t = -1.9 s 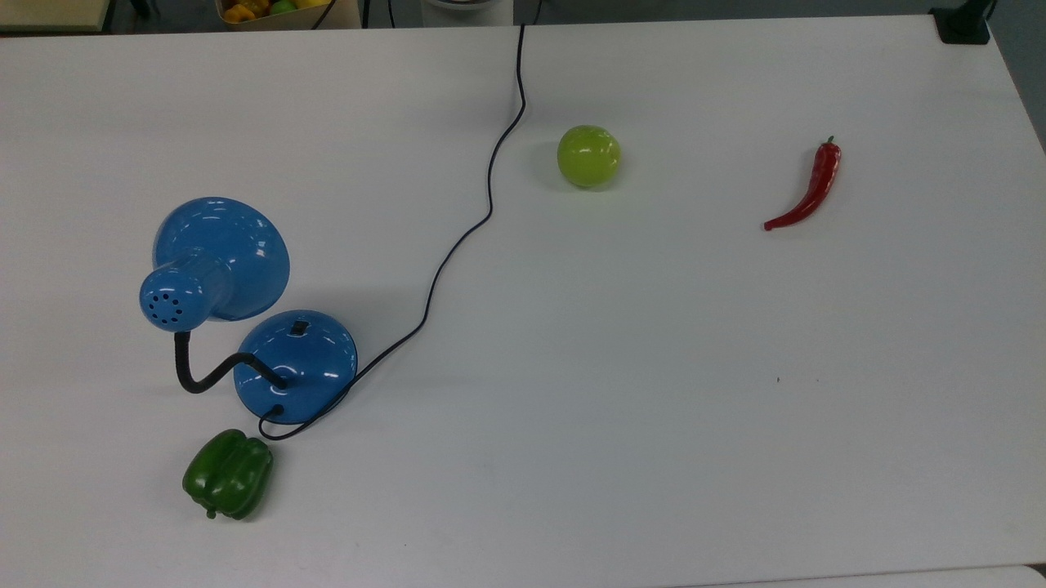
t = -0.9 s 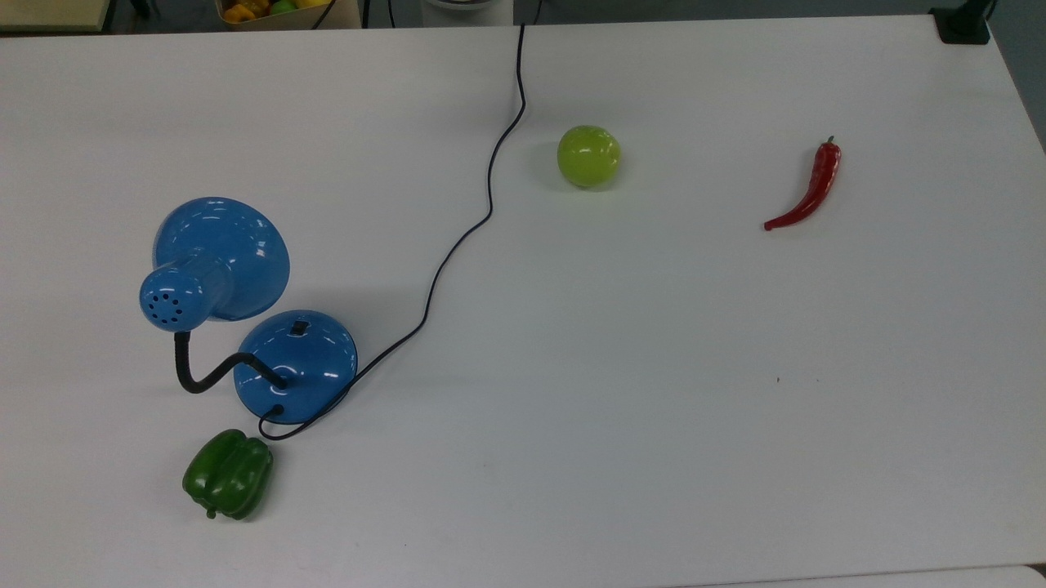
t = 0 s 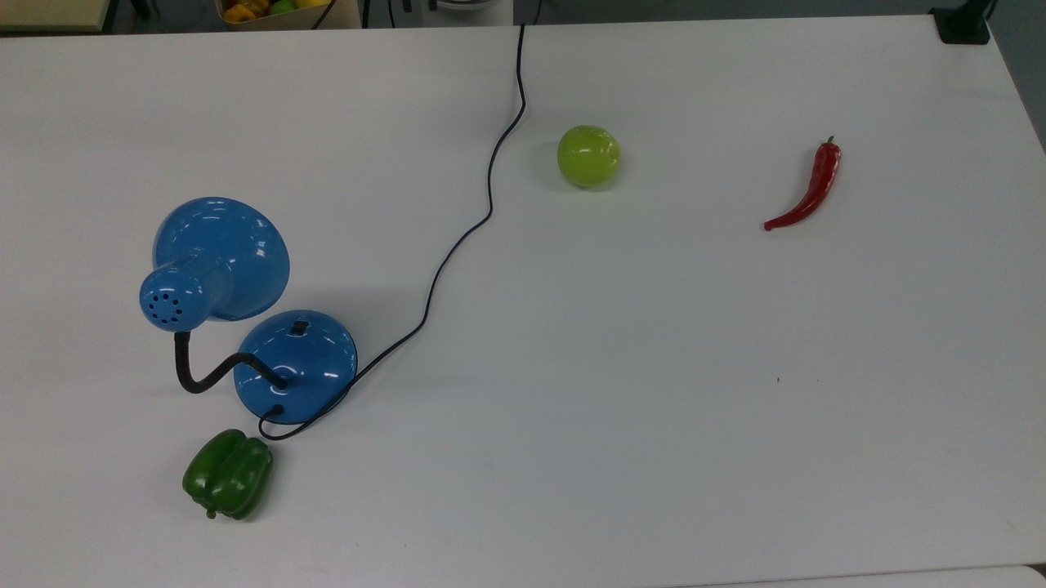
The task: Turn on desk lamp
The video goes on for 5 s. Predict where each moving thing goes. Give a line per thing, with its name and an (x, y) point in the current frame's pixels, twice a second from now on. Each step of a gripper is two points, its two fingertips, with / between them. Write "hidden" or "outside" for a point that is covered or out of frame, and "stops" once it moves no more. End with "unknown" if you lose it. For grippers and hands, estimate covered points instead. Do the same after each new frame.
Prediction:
gripper: (401, 7)/(425, 4) (415, 7)/(416, 7) (392, 41)/(393, 41) (364, 111)/(365, 111) (343, 174)/(344, 174) (326, 234)/(327, 234) (305, 281)/(306, 282) (297, 301)/(297, 302) (293, 318)/(293, 318) (289, 326)/(290, 326) (289, 330)/(289, 330)

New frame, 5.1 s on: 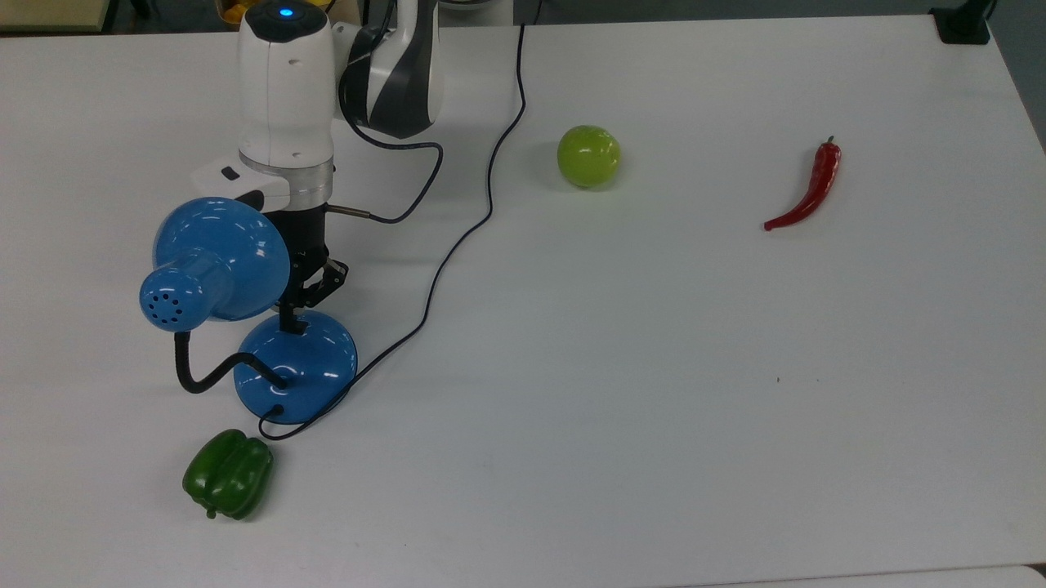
blue desk lamp: (244, 307) (244, 307) (244, 307) (244, 307) (244, 307) (244, 307) (244, 307) (243, 308) (240, 319) (240, 324) (242, 328)

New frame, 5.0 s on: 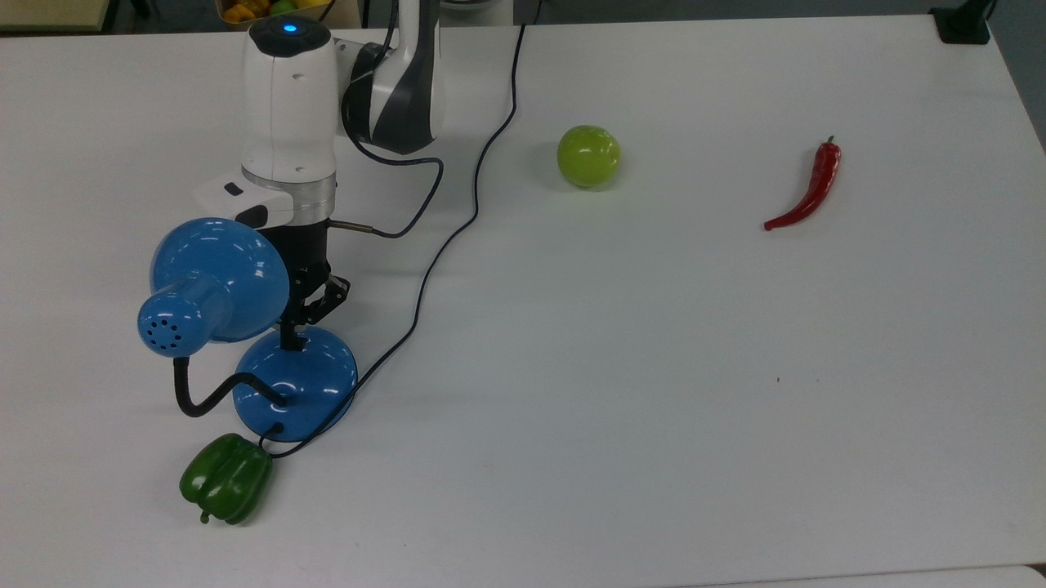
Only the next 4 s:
gripper: (291, 348)/(292, 348) (291, 354)/(292, 354) (291, 354)/(291, 354) (286, 358)/(286, 359) (284, 360)/(284, 361) (279, 329)/(280, 329) (298, 234)/(324, 235) (315, 88)/(394, 90) (359, 9)/(444, 11)

